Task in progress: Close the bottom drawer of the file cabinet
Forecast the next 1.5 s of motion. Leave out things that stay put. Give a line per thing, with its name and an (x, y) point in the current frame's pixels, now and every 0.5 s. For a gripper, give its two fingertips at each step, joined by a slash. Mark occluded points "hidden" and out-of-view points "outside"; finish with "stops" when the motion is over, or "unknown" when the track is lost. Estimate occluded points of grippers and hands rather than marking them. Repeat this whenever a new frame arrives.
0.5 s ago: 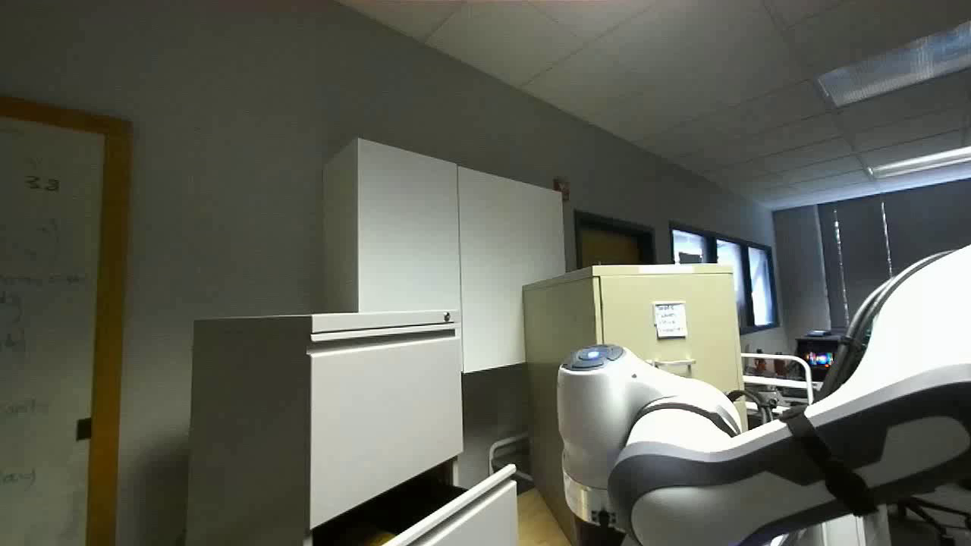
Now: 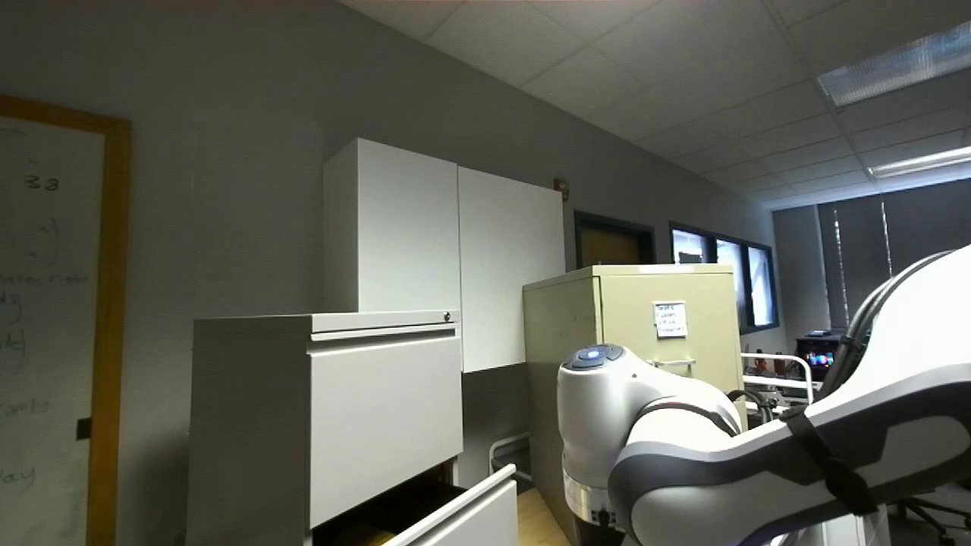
gripper: outside outside (577, 523)/(544, 530) (515, 505)/(510, 505)

